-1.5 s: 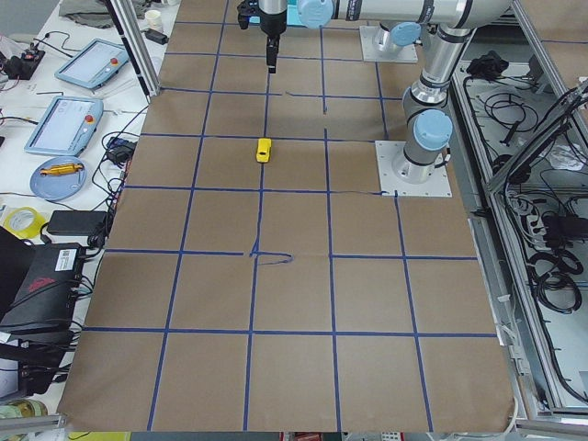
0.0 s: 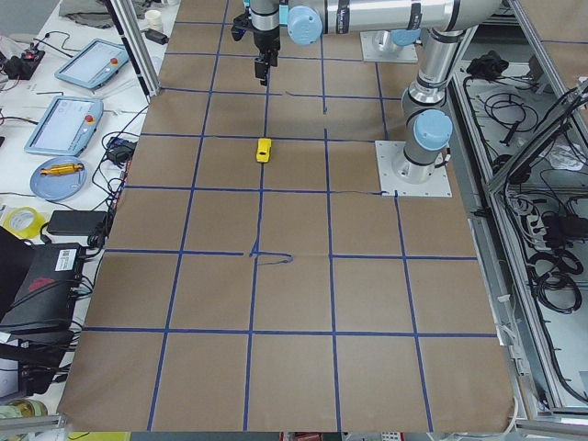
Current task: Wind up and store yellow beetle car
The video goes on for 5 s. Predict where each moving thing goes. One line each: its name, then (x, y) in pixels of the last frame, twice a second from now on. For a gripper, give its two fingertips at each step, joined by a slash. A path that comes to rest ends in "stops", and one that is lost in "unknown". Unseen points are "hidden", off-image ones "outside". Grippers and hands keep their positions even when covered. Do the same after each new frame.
yellow beetle toy car: (264, 150) (264, 150) (264, 150) (264, 150) (264, 150) (264, 150) (264, 150) (264, 150) (263, 153) (263, 157) (262, 162)
robot's left gripper: (265, 86)/(274, 69) (255, 111)/(271, 96) (256, 127)/(275, 116) (249, 134)/(270, 130) (248, 138)/(269, 138) (253, 142)/(273, 143) (257, 146)/(274, 146) (259, 147)/(272, 147) (260, 150)/(271, 150) (260, 154)/(270, 154) (259, 159)/(269, 159)

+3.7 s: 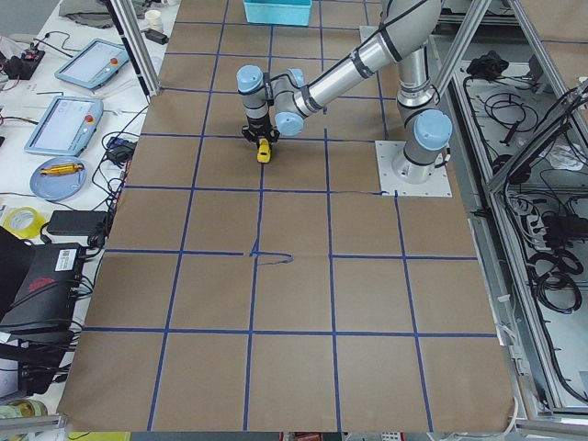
yellow beetle toy car: (264, 150) (263, 154) (262, 159) (262, 164) (260, 170) (259, 172) (260, 167) (264, 146) (269, 105) (273, 76) (276, 58)
robot's left gripper: (260, 148)/(271, 148) (260, 152)/(270, 152) (259, 155)/(270, 155) (258, 161)/(269, 160) (256, 167)/(267, 168) (255, 172)/(266, 172) (252, 172)/(267, 172) (245, 169)/(269, 169) (245, 168)/(269, 168) (245, 165)/(269, 165) (248, 155)/(272, 152)

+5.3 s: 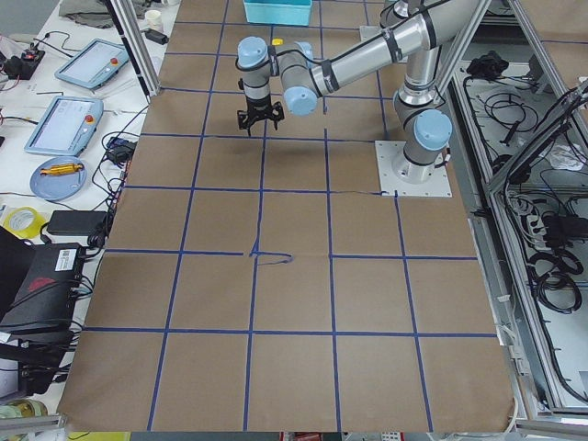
yellow beetle toy car: (277, 47) (277, 47) (277, 47) (277, 47) (277, 47) (277, 47) hidden hidden hidden hidden (271, 34)
robot's left gripper: (251, 135)/(275, 129) (259, 91)/(280, 79) (268, 68)/(282, 53) (277, 64)/(285, 47) (280, 74)/(282, 55) stops
robot's right gripper: outside outside outside (296, 11)/outside (298, 28)/(289, 18) (293, 33)/(278, 25) (285, 40)/(267, 35) (285, 45)/(267, 41) (286, 48)/(270, 44) (282, 47)/(273, 45) (276, 22)/(267, 21)

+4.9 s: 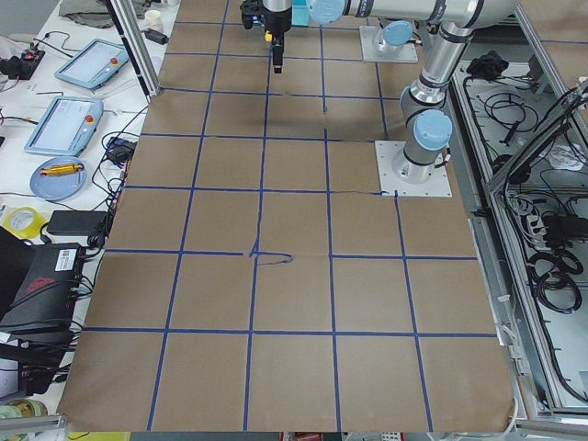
robot's right gripper: (276, 29)/(267, 28) outside outside outside (286, 4)/(279, 4) (288, 6)/(280, 6) outside outside outside outside outside

